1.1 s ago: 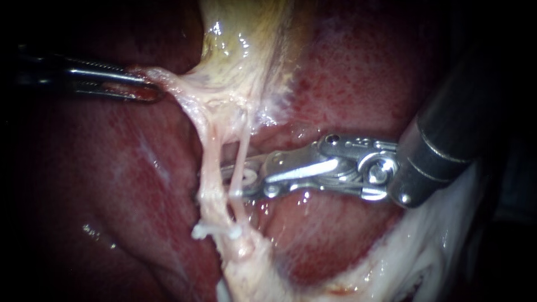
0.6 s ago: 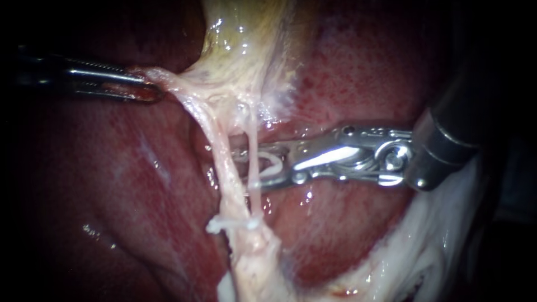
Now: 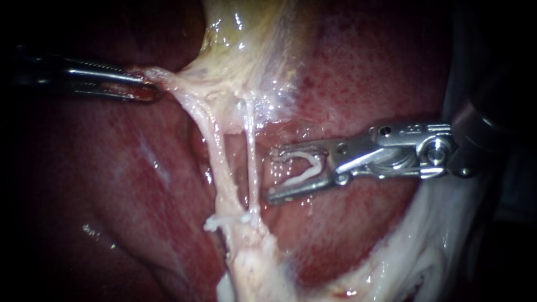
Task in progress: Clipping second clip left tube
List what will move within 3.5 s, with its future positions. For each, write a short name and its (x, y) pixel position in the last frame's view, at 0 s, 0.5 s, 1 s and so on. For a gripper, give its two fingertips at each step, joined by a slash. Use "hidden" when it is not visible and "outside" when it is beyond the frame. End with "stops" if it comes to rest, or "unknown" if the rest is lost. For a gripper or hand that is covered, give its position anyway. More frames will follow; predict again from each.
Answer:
white surgical clip: (300, 169) (282, 181) (264, 193) (260, 195) (232, 201) (218, 208) (216, 212) (213, 212)
thick pale tissue tube: (222, 174) (222, 175) (222, 175) (222, 176) (217, 178) (214, 181) stops
right gripper: (271, 154)/(267, 200) (253, 166)/(247, 211) (234, 178)/(227, 222) (230, 185)/(227, 224) (200, 193)/(198, 231) (182, 203)/(183, 240) (179, 209)/(180, 240) (175, 212)/(179, 225)

